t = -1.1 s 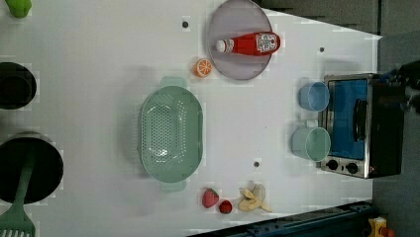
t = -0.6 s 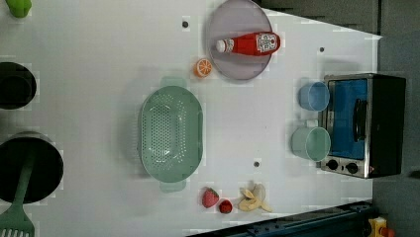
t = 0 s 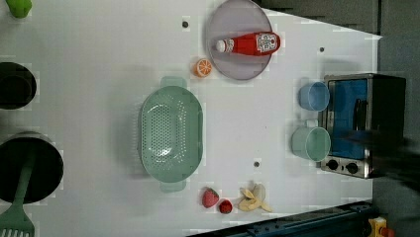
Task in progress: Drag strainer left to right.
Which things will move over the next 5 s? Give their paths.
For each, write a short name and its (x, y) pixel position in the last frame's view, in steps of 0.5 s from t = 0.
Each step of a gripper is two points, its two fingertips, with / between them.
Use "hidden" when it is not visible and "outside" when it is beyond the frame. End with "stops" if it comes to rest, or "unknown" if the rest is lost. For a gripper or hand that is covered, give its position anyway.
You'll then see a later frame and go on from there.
green oval strainer: (171, 134) (171, 134) (171, 134) (171, 134) (173, 135) (187, 129) (215, 127) (241, 126) (256, 127) (276, 128) (284, 131)
black robot gripper: (341, 136)/(367, 172) (216, 144)/(245, 168) (196, 121)/(212, 154) (182, 122)/(193, 154) (181, 119)/(188, 150) (198, 110)/(202, 141) (224, 111)/(226, 139) (247, 112)/(249, 139) (262, 112)/(264, 139) (280, 116)/(281, 141) (284, 119)/(285, 144)

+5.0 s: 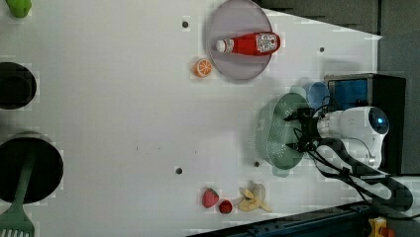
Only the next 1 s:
black robot gripper: (284, 120)/(285, 145) (303, 113)/(311, 139) (367, 112)/(380, 142)

